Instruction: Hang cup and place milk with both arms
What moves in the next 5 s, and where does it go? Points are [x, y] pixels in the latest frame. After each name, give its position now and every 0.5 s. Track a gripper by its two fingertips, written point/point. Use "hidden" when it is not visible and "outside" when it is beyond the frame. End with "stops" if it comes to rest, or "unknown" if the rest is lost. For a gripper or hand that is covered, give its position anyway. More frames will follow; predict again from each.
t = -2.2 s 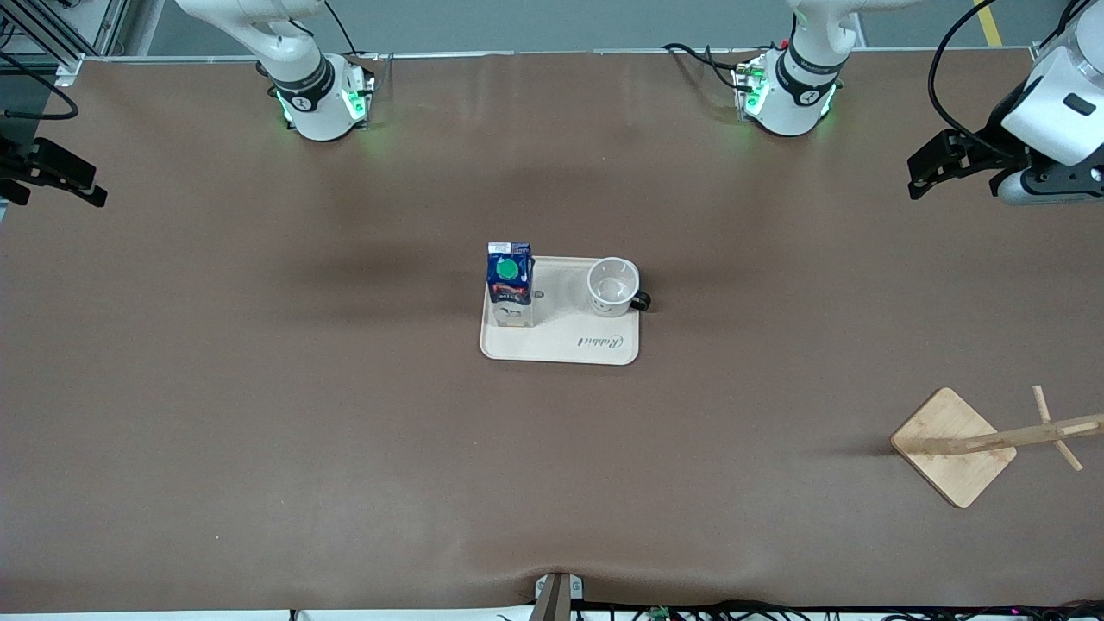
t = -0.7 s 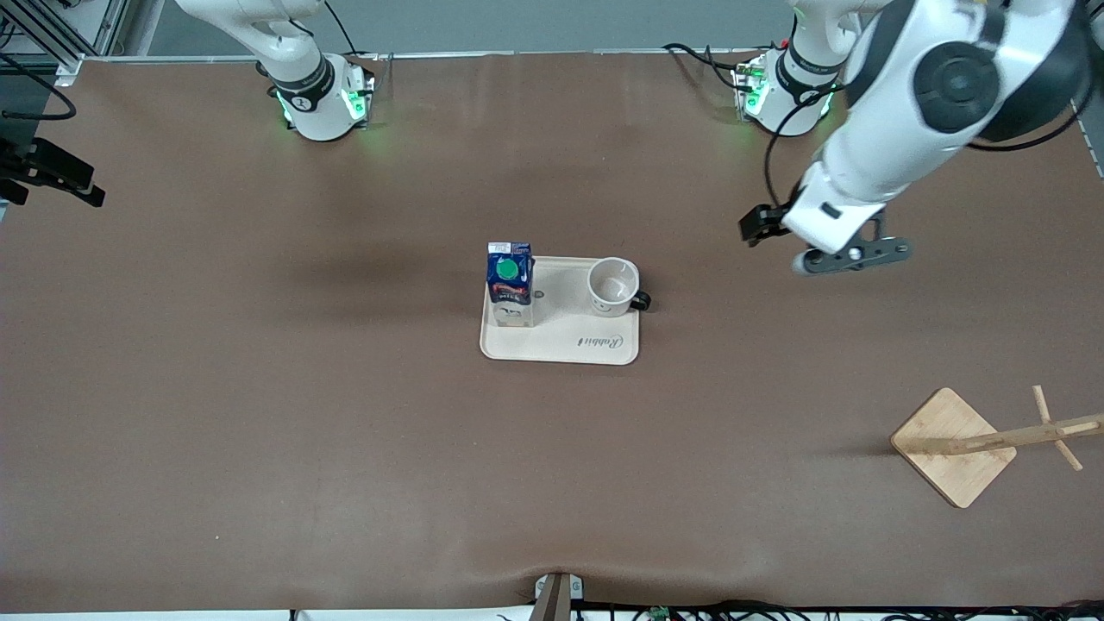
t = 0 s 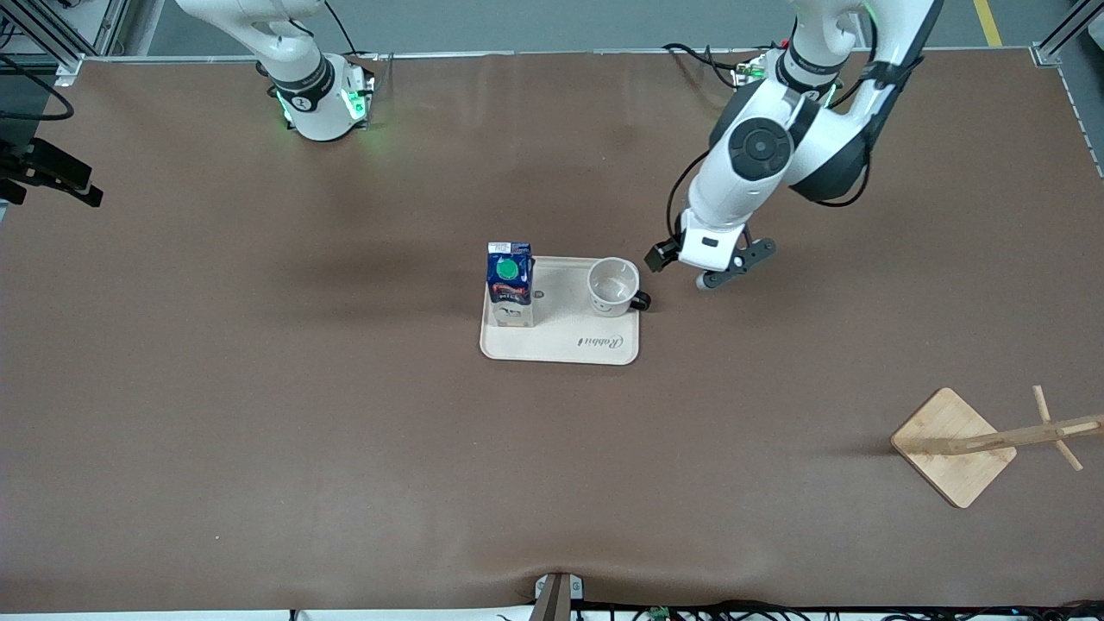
white smiley mug: [616, 286] [616, 286] [616, 286] [613, 288] [610, 306] [648, 322] [745, 345] [859, 357] [951, 364] [980, 376] [1009, 389]
robot's left gripper: [657, 265]/[697, 242] [624, 273]/[651, 248] [611, 278]/[631, 256] [611, 274]/[620, 263] [613, 288]/[615, 286] [653, 297]/[656, 295] [766, 332]/[769, 331] [878, 345]/[882, 343] [990, 346]/[994, 345] [1021, 360]/[1024, 358] [1034, 375]/[1037, 373]
robot's right gripper: [27, 198]/[98, 200] [25, 198]/[97, 201] [25, 200]/[96, 202] [43, 211]/[113, 213] [82, 238]/[148, 239] [140, 240]/[201, 243] [312, 256]/[369, 261] [418, 261]/[473, 264] [467, 268]/[519, 266] [479, 270]/[530, 267] [489, 275]/[526, 273]

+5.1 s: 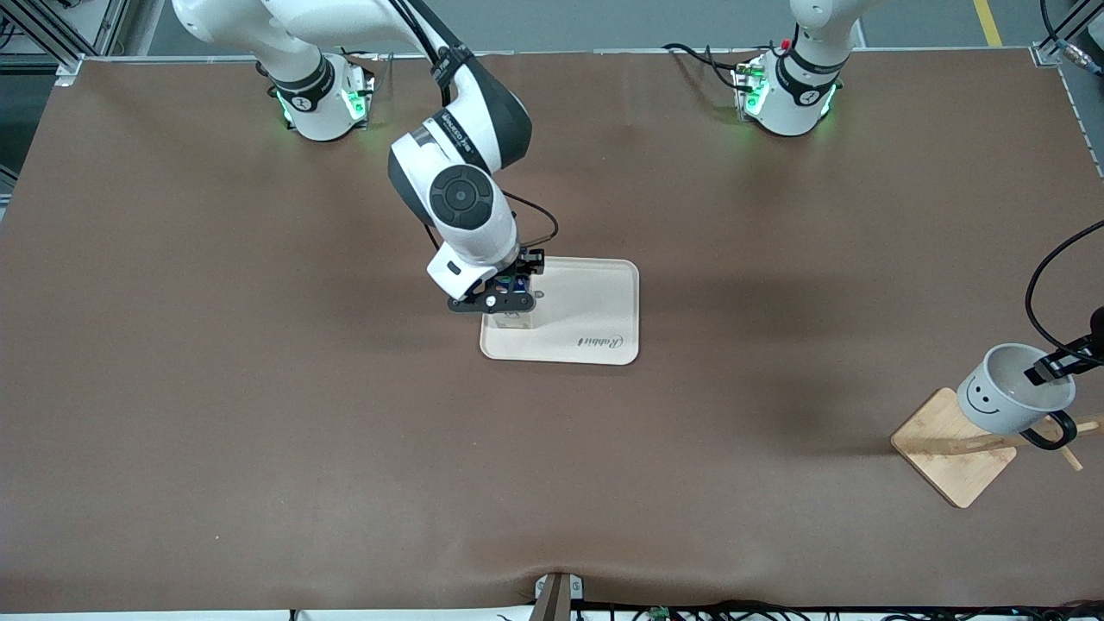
white smiley mug: [1014, 392] [1019, 397] [1033, 393] [1049, 455] [1041, 447] [1036, 442] stops
blue and white milk carton: [511, 285] [463, 278] [298, 305] [212, 314] [216, 309] stops
robot's left gripper: [1034, 378]/[1037, 376] [1040, 383]/[1043, 382] [1053, 381]/[1056, 379] [1037, 389]/[1072, 375] [1014, 362]/[1071, 344] [1018, 316]/[1085, 300] [1006, 280]/[1082, 271] [966, 243]/[1043, 236] [935, 209]/[1009, 204] [927, 209]/[1000, 205] [922, 209]/[995, 205]
robot's right gripper: [489, 275]/[526, 273] [434, 265]/[470, 268] [256, 300]/[293, 301] [164, 310]/[197, 308] [176, 305]/[207, 303] [176, 305]/[207, 303] [177, 304]/[208, 303] [177, 303]/[208, 302] [177, 303]/[207, 301] [176, 299]/[213, 297] [177, 297]/[216, 296]

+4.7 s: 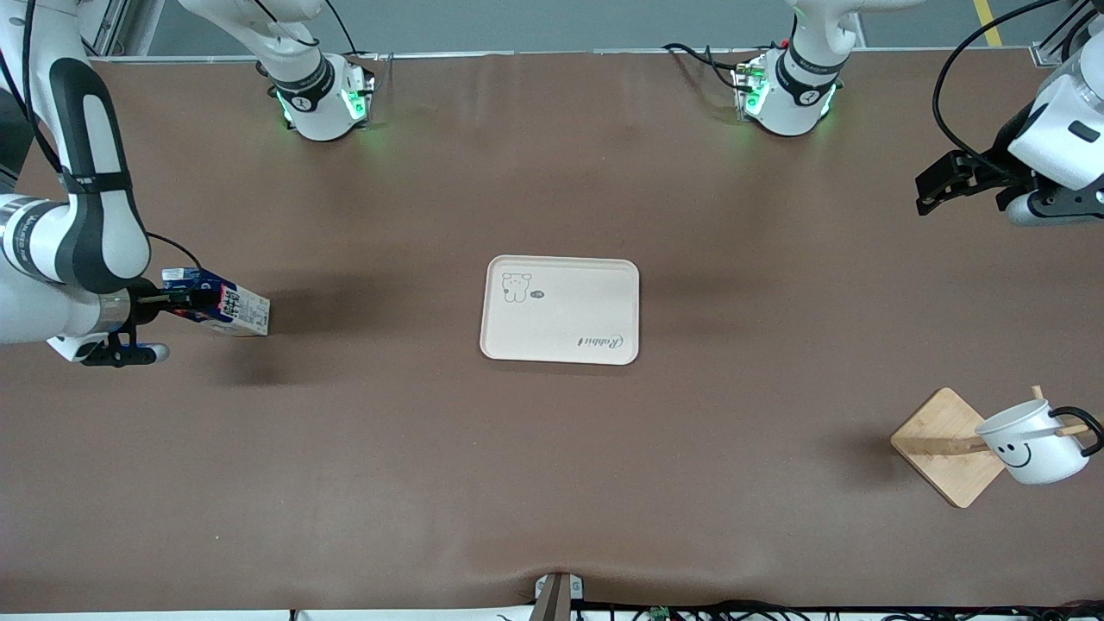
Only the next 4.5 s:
robot's left gripper: [923, 209]/[996, 205] [923, 209]/[996, 205] [924, 209]/[997, 205] [926, 207]/[999, 202] [926, 207]/[1000, 202] [929, 207]/[1002, 202] [931, 206]/[1005, 201] [941, 205]/[1015, 199] [948, 203]/[1023, 197] [949, 202]/[1025, 196]
robot's right gripper: [177, 298]/[215, 296] [177, 297]/[217, 295] [173, 297]/[218, 295] [173, 297]/[218, 295] [172, 299]/[217, 297] [158, 306]/[206, 303] [82, 352]/[140, 346] [11, 229]/[78, 218] [41, 180]/[110, 172] [37, 171]/[110, 162]

